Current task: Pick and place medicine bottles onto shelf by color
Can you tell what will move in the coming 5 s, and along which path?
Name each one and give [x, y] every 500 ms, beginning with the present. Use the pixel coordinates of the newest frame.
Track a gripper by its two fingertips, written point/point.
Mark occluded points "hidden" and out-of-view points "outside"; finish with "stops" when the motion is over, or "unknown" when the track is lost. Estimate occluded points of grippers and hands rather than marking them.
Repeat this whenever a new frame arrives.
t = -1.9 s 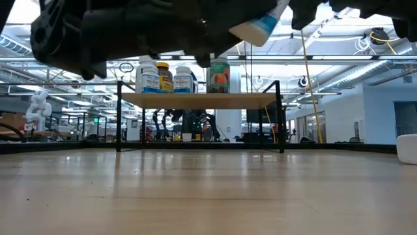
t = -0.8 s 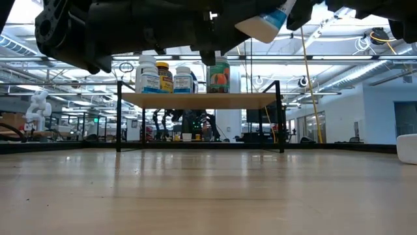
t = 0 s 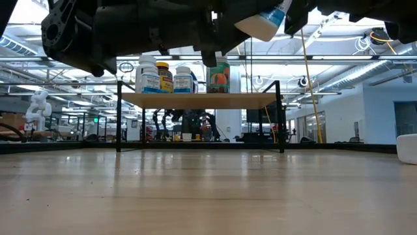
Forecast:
white bottle with blue label: [267, 10] [262, 30] [254, 52] [247, 74] [246, 86] [246, 86] hidden hidden hidden hidden hidden
robot's left gripper: [276, 15]/outside [270, 60]/[283, 33] [230, 123]/[248, 109] [212, 155]/[230, 151] [210, 155]/[227, 152] [209, 155]/[227, 152] [221, 150]/[239, 142] [289, 79]/[316, 61] [366, 121]/outside [396, 151]/outside [415, 143]/outside
robot's right gripper: outside outside/[249, 9] [245, 20]/[245, 23] [237, 63]/[237, 65] [237, 79]/[236, 82] [239, 70]/[237, 74] [251, 26]/[246, 35] outside/[300, 5] outside outside outside

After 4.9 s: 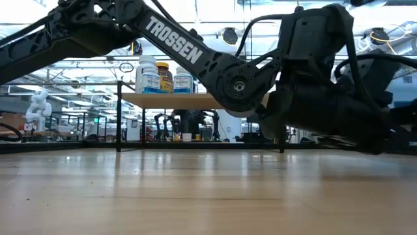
white bottle with blue label: hidden hidden hidden hidden hidden hidden hidden [400, 1] [389, 1] [374, 2] [370, 0]
robot's left gripper: [411, 140]/outside [348, 136]/[397, 148] [320, 120]/[360, 131] [308, 128]/[348, 140] [311, 129]/[354, 140] [315, 116]/[363, 125] [339, 95]/[404, 72] [264, 88]/[295, 86] [262, 67]/[287, 44] [333, 34]/outside [369, 9]/outside
robot's right gripper: outside [399, 53]/[368, 68] outside outside outside outside outside/[395, 64] [398, 27]/outside [366, 3]/outside [341, 12]/outside [340, 11]/outside

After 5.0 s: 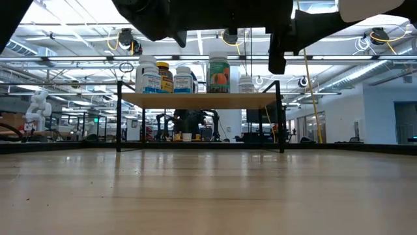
white bottle with blue label: [370, 0] [364, 0] [358, 0] [349, 2] [347, 2] [349, 5] [349, 4] [311, 24] [268, 53] hidden hidden
robot's left gripper: [369, 9]/outside [373, 5]/outside outside [336, 12]/outside [336, 15]/[361, 0] [335, 18]/outside [321, 47]/[366, 18] [276, 127]/[313, 113] [272, 139]/[305, 125] [269, 146]/[301, 139] [264, 154]/[290, 151]
robot's right gripper: [340, 11]/outside [355, 10]/outside outside outside outside outside outside [297, 5]/[296, 11] [255, 42]/[255, 46] [239, 66]/[238, 69] [239, 71]/[237, 74]

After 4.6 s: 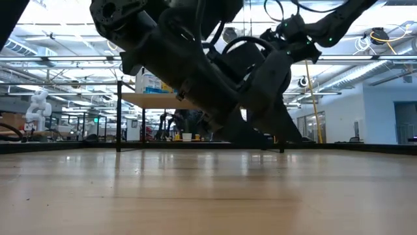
robot's left gripper: [268, 147]/[299, 142] [262, 156]/[288, 154] [260, 155]/[282, 155] [288, 128]/[311, 119] [310, 126]/[339, 129] [302, 136]/[335, 130] [303, 139]/[341, 131] [295, 148]/[333, 143] [291, 147]/[327, 142] stops
robot's right gripper: [239, 69]/[238, 72] [239, 70]/[237, 73] [245, 47]/[243, 52] [278, 6]/[266, 16] [413, 16]/[366, 44] outside outside outside outside outside outside/[387, 31]

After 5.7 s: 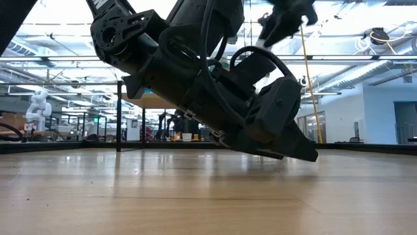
white bottle with blue label: [262, 57] [253, 75] stops
robot's left gripper: [283, 156]/[314, 158] [281, 157]/[310, 160] [278, 160]/[307, 164] [278, 160]/[307, 164] [278, 160]/[308, 163] [282, 158]/[312, 161] outside outside outside outside outside
robot's right gripper: [264, 44]/[257, 46] [250, 66]/[245, 68] [248, 66]/[242, 68] [249, 64]/[242, 66] [261, 15]/[253, 21] outside/[281, 15] outside outside outside stops

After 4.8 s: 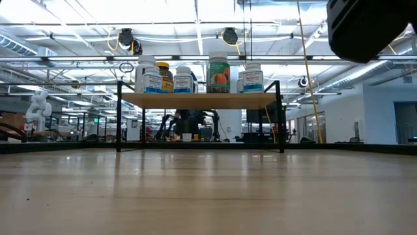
white bottle with orange label: hidden hidden hidden [380, 1] [384, 1] [371, 1] hidden hidden [261, 50] [262, 10] hidden
robot's left gripper: outside outside [337, 2]/outside [335, 6]/outside outside [338, 11]/outside [344, 3]/outside outside [271, 69]/[286, 56] [261, 50]/[266, 25] outside
robot's right gripper: outside outside [380, 9]/outside [362, 8]/outside outside [343, 0]/outside [339, 4]/outside outside outside outside outside

